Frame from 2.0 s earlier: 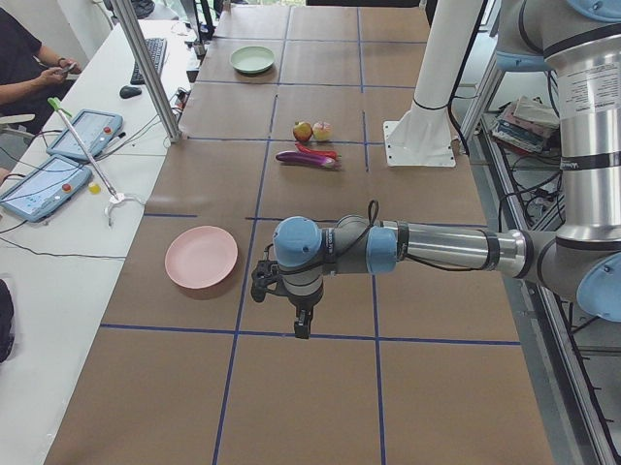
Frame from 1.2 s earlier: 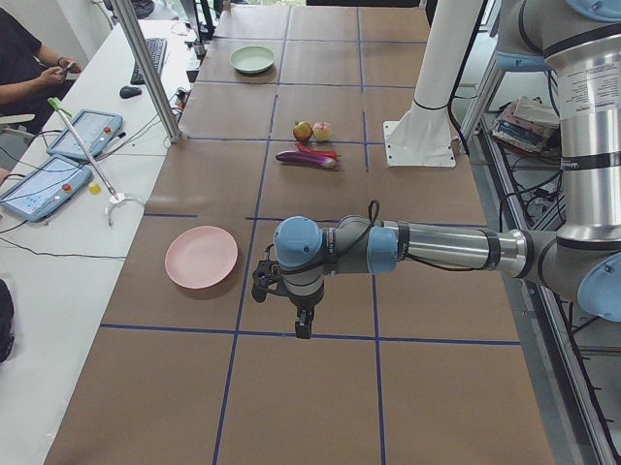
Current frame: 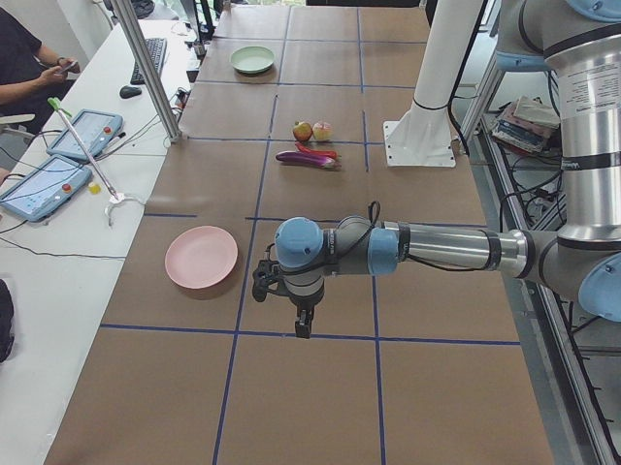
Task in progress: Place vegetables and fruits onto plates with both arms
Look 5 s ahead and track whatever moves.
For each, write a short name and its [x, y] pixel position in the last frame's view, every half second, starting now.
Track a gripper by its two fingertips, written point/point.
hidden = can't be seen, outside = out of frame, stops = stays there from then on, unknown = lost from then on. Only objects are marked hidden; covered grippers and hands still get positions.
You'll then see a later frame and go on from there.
yellow-pink peach: [322, 131] [322, 131] [322, 131] [322, 131] [322, 131] [322, 131] [322, 131] [321, 121] [319, 95] [301, 75] [272, 60]
robot's left gripper: [307, 331]/[312, 296] [306, 328]/[312, 294] [306, 325]/[312, 290] [306, 323]/[312, 288] stops
robot's right gripper: [331, 8]/[330, 0] [318, 20]/[317, 13] [307, 47]/[308, 41] [317, 89]/[320, 81] [319, 119]/[322, 108] [317, 132]/[320, 119] [319, 139]/[322, 125] [322, 138]/[324, 128] [328, 107]/[330, 97] [294, 73]/[295, 62] [259, 56]/[260, 47]

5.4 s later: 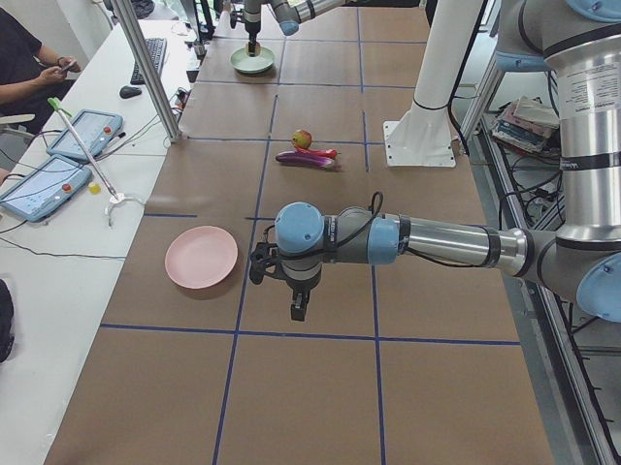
yellow-pink peach: [252, 49] [254, 54] [255, 59] [257, 62] stops
purple eggplant: [307, 159] [307, 159] [307, 159] [307, 159] [307, 159] [307, 159] [289, 166] [255, 181] [224, 198] [210, 225] [195, 251]
robot's left gripper: [301, 313]/[308, 278] [290, 272]/[296, 241] [288, 217]/[293, 191] [303, 176]/[311, 155] [318, 171]/[327, 154] [322, 171]/[330, 158] [324, 168]/[327, 162] [288, 165]/[289, 159] [244, 213]/[245, 207] [219, 258]/[221, 252] [208, 272]/[214, 252]
robot's right gripper: [254, 58]/[255, 49] [252, 49]/[253, 38] [262, 35]/[263, 29] [272, 30]/[274, 26] [278, 39]/[279, 36] [281, 53]/[284, 51] [285, 75]/[289, 71] [289, 91]/[294, 86] [293, 102]/[300, 98] [299, 114]/[306, 109] [297, 128]/[303, 121]

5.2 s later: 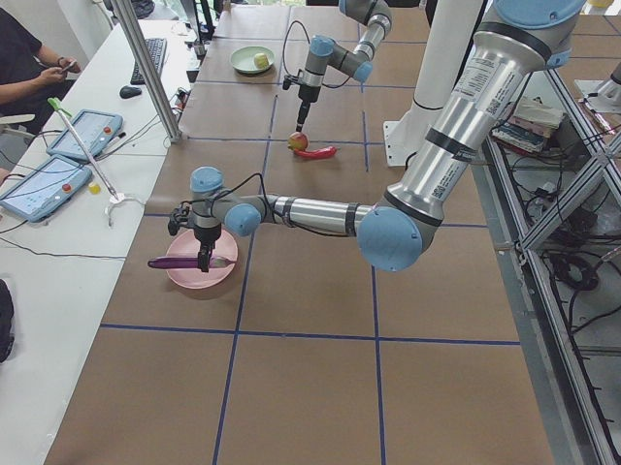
red-yellow pomegranate: [298, 141] [298, 141] [297, 141] [296, 140] [281, 117] [255, 75] [243, 52] [247, 48] stops
red chili pepper: [316, 152] [316, 152] [316, 152] [316, 152] [316, 152] [316, 152] [316, 152] [316, 152] [314, 152] [300, 149] [286, 146]
robot's left gripper: [206, 271]/[212, 250] [205, 269]/[211, 248] [204, 260]/[210, 238] [212, 238]/[217, 215] [254, 200]/[256, 178] [297, 165]/[296, 146] [318, 151]/[317, 135] [324, 155]/[323, 139] [325, 156]/[325, 143] [329, 158]/[329, 148] [321, 147]/[321, 143]
robot's right gripper: [298, 133]/[301, 124] [300, 140]/[298, 129] [298, 145]/[294, 133] [297, 146]/[293, 135] [283, 127]/[281, 118] [248, 73]/[250, 66] [235, 46]/[239, 39] [241, 43]/[245, 34] [248, 51]/[251, 41] [245, 48]/[249, 36] [248, 36]/[252, 28]

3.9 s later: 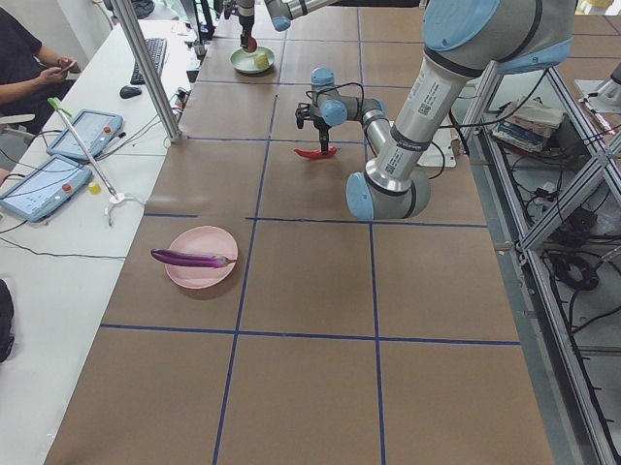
red chili pepper: [316, 152] [303, 149] [289, 147] [272, 149] [231, 197] [193, 241] [195, 243] [196, 246] stops
robot's left gripper: [325, 156]/[324, 141] [329, 158]/[329, 148] [325, 150]/[325, 146] [287, 152]/[287, 147] [236, 197]/[238, 192] [210, 248]/[213, 242] [203, 250]/[210, 232] [208, 241]/[218, 218] [206, 266]/[220, 239] [219, 311]/[232, 276] [258, 334]/[265, 298]
robot's right gripper: [247, 50]/[251, 40] [246, 49]/[250, 37] [244, 38]/[248, 29] [279, 30]/[282, 23] [304, 25]/[306, 19] [310, 24]/[313, 18] [312, 24]/[314, 19] [311, 21]/[313, 16] [314, 5]/outside outside [321, 5]/outside

